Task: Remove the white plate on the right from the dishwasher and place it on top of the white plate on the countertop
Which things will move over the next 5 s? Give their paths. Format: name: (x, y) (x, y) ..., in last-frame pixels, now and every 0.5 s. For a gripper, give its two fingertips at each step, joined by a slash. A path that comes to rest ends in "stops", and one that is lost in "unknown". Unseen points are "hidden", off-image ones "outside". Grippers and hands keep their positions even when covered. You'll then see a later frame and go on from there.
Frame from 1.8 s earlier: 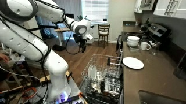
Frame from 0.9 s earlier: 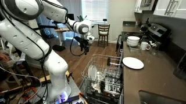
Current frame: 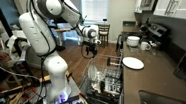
gripper: (93, 58)/(88, 55) (94, 62)/(89, 59) (95, 62)/(90, 59) (98, 65)/(92, 63) (99, 66)/(94, 64) (100, 67)/(94, 64) (99, 68)/(93, 65) (97, 70)/(92, 68) (96, 69)/(94, 68) stops

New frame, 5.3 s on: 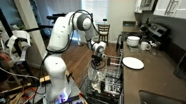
white plate: (94, 73) (94, 73) (94, 71) (93, 70) (93, 68) (93, 66) (94, 66) (96, 64) (99, 63) (100, 62) (102, 61)
gripper: (95, 68)/(94, 68) (95, 68)/(94, 68) (94, 67)/(94, 66) (93, 64)/(93, 64) (92, 61)/(92, 61) (93, 60)/(92, 60) (93, 60)/(93, 60) (94, 59)/(94, 59) (96, 58)/(95, 58) (96, 58)/(96, 58) (98, 58)/(97, 58)

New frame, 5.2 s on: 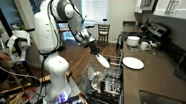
white plate: (103, 61) (105, 57) (106, 54) (106, 53) (107, 53) (108, 54) (110, 53) (111, 53) (111, 53) (114, 55) (118, 55)
gripper: (99, 57)/(98, 57) (100, 55)/(99, 55) (100, 51)/(100, 51) (101, 50)/(101, 50) (101, 50)/(101, 51) (102, 52)/(102, 52) (104, 51)/(103, 52) (105, 51)/(105, 51) (105, 51)/(105, 51) (108, 53)/(108, 53) (111, 53)/(111, 53)

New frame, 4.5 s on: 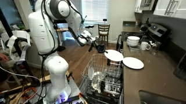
white plate: (114, 55) (118, 55) (121, 55) (124, 56) (125, 56) (125, 57) (126, 57) (128, 57) (130, 58) (131, 59) (132, 60)
gripper: (108, 53)/(107, 53) (111, 53)/(111, 53) (114, 52)/(114, 53) (117, 53)/(117, 54) (118, 53)/(118, 54) (118, 54)/(117, 54) (118, 54)/(118, 54) (121, 54)/(120, 54) (124, 55)/(124, 55) (124, 56)/(124, 56) (125, 56)/(125, 57)

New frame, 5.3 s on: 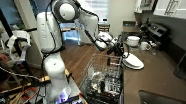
white plate: (132, 60) (132, 60) (132, 60) (132, 60) (132, 60) (133, 60) (135, 61) (135, 62) stops
gripper: (125, 56)/(125, 57) (125, 57)/(124, 57) (125, 57)/(125, 57) (125, 57)/(125, 57) (125, 57)/(125, 58) (126, 57)/(125, 58) (128, 58)/(128, 59) (129, 58)/(126, 60) (130, 56)/(124, 60) (128, 55)/(122, 59) (125, 52)/(119, 56)

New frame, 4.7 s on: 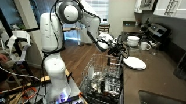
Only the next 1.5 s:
gripper: (127, 54)/(120, 58) (124, 52)/(118, 56) (121, 50)/(115, 54) (117, 48)/(111, 52)

